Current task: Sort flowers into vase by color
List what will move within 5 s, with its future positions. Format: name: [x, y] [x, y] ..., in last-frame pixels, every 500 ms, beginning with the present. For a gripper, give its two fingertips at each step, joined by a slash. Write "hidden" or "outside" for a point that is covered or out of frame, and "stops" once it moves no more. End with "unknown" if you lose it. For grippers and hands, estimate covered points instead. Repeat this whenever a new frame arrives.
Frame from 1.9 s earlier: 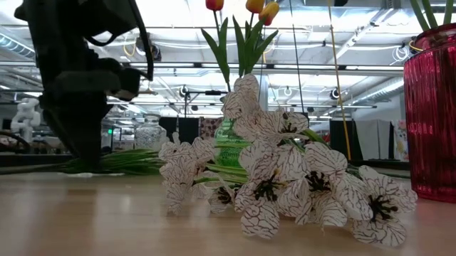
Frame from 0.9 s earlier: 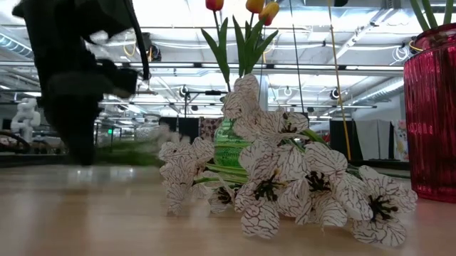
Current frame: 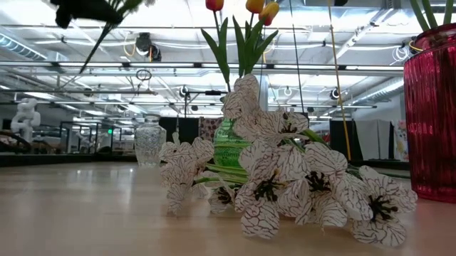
white flower bouquet: [119, 11] [130, 4] [153, 6] [163, 6] [154, 14] [147, 28] [143, 39] [143, 48] [144, 53] [147, 58] [147, 65]
robot's left gripper: [122, 22]/[122, 21] outside outside outside [161, 19]/[161, 18] [154, 40]/[154, 39] [149, 52]/[149, 51] [147, 61]/[147, 60] [150, 69]/[151, 68] [154, 75]/[154, 74] [154, 79]/[155, 78]
robot's right gripper: outside outside outside outside outside outside outside outside outside/[291, 3] stops

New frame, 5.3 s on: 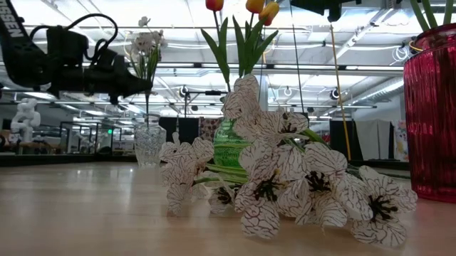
white flower bouquet: [147, 69] [147, 77] [150, 92] [148, 93] [147, 91] [150, 95] [150, 95] [144, 93] stops
robot's left gripper: [152, 85]/[152, 84] [150, 89]/[151, 87] [149, 90]/[152, 85] [143, 80]/[147, 71] [138, 73]/[141, 62] [145, 82]/[147, 69] [143, 85]/[146, 71] [123, 73]/[130, 61] [112, 40]/[117, 27] [109, 13]/outside [110, 10]/outside
robot's right gripper: outside/[291, 4] outside/[291, 4] outside/[291, 3] outside/[290, 6] [292, 3]/[297, 9] [293, 2]/[298, 9] [293, 3]/[298, 9] [293, 3]/[298, 9] [293, 4]/[298, 10] [294, 12]/[298, 17] [299, 34]/[304, 39]

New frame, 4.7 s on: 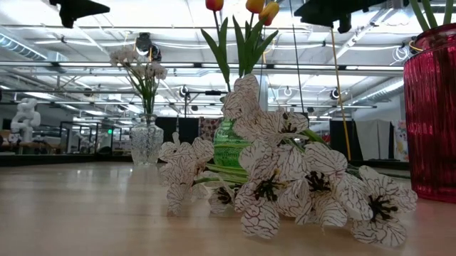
white flower bouquet: [319, 166] [319, 166] [319, 166] [319, 166] [319, 166] [319, 166] [319, 165] [309, 138] [301, 77] [307, 20] [291, 6]
robot's left gripper: [110, 11]/outside [114, 10]/outside [144, 29]/[145, 16] [156, 27]/[157, 13] [162, 29]/[161, 15] [165, 32]/[165, 17] [165, 32]/[165, 18] [165, 32]/[165, 18] [165, 31]/[165, 17] [167, 28]/[166, 14] [178, 8]/outside
robot's right gripper: [295, 16]/[300, 21] [298, 50]/[303, 54] [311, 109]/[317, 111] [347, 137]/[355, 139] [335, 152]/[350, 159] [337, 171]/[351, 173] [342, 172]/[345, 172] [324, 152]/[324, 152] [319, 71]/[319, 71] [311, 15]/[312, 15] outside

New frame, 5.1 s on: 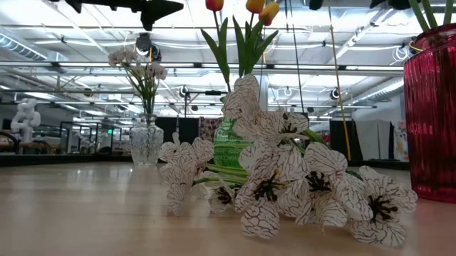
white flower bouquet: [286, 6] hidden [224, 3] [224, 3] [224, 3] [225, 4] [220, 4] [193, 5] [167, 17] [166, 35] [164, 42]
robot's left gripper: [182, 5]/outside outside outside outside outside outside outside outside [170, 18]/[170, 18] [163, 55]/[163, 55] [167, 48]/[167, 48]

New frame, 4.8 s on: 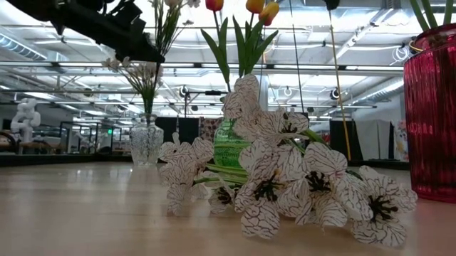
white flower bouquet: [164, 43] [163, 40] [164, 40] [166, 47] [167, 55] [167, 57] [163, 59] [160, 65] [159, 75] [161, 84] [162, 85]
robot's left gripper: [163, 59]/[164, 59] [163, 34]/[163, 34] [161, 57]/[162, 57] [160, 63]/[161, 64] [164, 72]/[164, 72] [164, 75]/[165, 75] [160, 79]/[161, 79] [158, 84]/[158, 84] [154, 92]/[157, 93] [152, 86]/[157, 87] [147, 77]/[151, 78]

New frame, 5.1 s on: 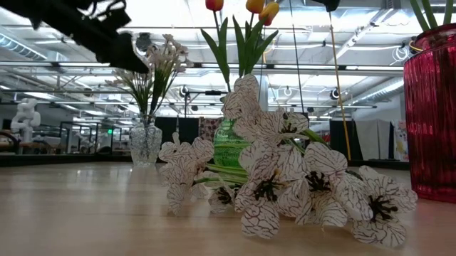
white veined flower bouquet: [284, 169] [284, 169] [284, 169] [284, 169] [284, 169] [284, 169] [283, 170] [284, 169] [160, 165] [102, 160] [102, 159]
robot's left gripper: [145, 71]/[149, 71] [138, 34]/[135, 27] [157, 48]/[152, 45] [160, 50]/[147, 40] [185, 104]/[175, 97] [209, 124]/[201, 103] [211, 161]/[205, 148] [210, 157]/[210, 156] [110, 139]/[110, 139] [108, 69]/[102, 66] [103, 78]/[98, 75]
robot's right gripper: outside outside outside outside outside outside/[296, 5] outside/[296, 2] outside/[296, 2] outside/[296, 3] outside outside

